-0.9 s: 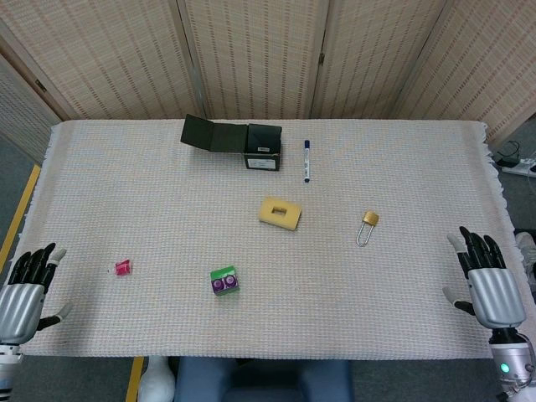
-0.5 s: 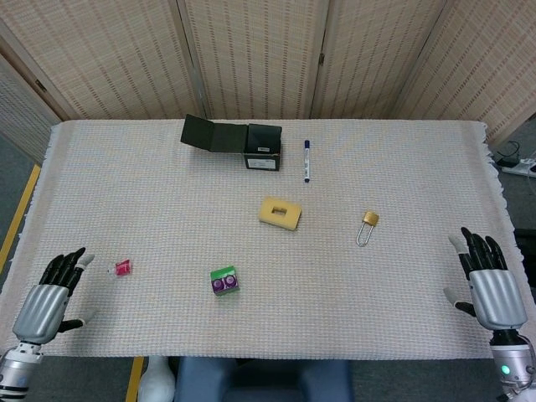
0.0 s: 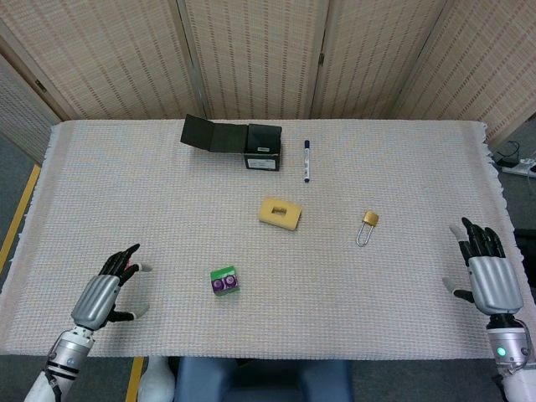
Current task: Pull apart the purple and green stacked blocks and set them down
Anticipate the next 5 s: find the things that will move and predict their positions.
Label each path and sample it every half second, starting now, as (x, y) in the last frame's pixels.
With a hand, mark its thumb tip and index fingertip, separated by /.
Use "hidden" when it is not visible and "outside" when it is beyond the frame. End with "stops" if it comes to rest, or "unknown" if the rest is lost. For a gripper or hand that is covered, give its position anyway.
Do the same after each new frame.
purple block: (224, 284) (224, 284) (224, 284) (224, 284) (224, 283) (219, 280) (214, 273) (217, 260) (217, 250) (213, 246) (215, 245)
green block: (224, 280) (224, 280) (224, 280) (224, 280) (224, 279) (222, 277) (221, 269) (225, 256) (225, 246) stops
left robot hand: (148, 307)/(152, 268) (183, 299)/(185, 268) (207, 300)/(211, 267) (224, 298)/(228, 268) (229, 294)/(233, 268) (223, 289)/(225, 266) (218, 282)/(220, 259) (222, 270)/(225, 247) (222, 259)/(226, 238) (219, 255)/(223, 234) (221, 254)/(225, 233)
right robot hand: (443, 278)/(451, 225) (449, 273)/(458, 220) (451, 271)/(460, 219) (453, 270)/(464, 218) (456, 269)/(467, 217) (451, 270)/(461, 218) (414, 269)/(419, 218) (352, 276)/(346, 221) (309, 275)/(301, 220) (280, 272)/(273, 220) (257, 268)/(251, 217)

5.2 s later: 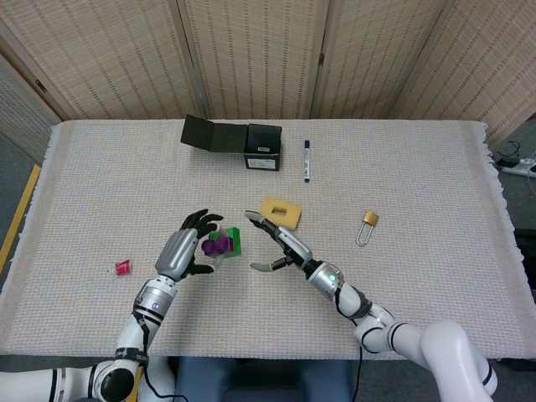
purple block: (217, 245) (223, 249) (224, 249) (225, 248) (223, 246) (213, 241) (189, 241) (188, 253) (200, 264) (210, 268) (214, 269)
green block: (226, 243) (232, 247) (233, 246) (235, 244) (241, 241) (251, 237) (275, 245) (312, 255) (325, 256) (325, 254) (326, 251)
left robot hand: (224, 255)/(227, 234) (229, 259)/(232, 239) (230, 258)/(233, 238) (231, 257)/(235, 238) (228, 255)/(232, 235) (218, 250)/(222, 231) (195, 249)/(198, 231) (193, 262)/(196, 245) (203, 273)/(206, 255) (206, 279)/(207, 244) (175, 273)/(178, 227)
right robot hand: (250, 265)/(245, 214) (237, 263)/(232, 215) (236, 262)/(228, 229) (238, 259)/(231, 228) (243, 256)/(237, 225) (255, 251)/(250, 220) (280, 258)/(271, 228) (319, 268)/(306, 239) (331, 270)/(320, 241) (336, 274)/(321, 233) (366, 270)/(350, 220)

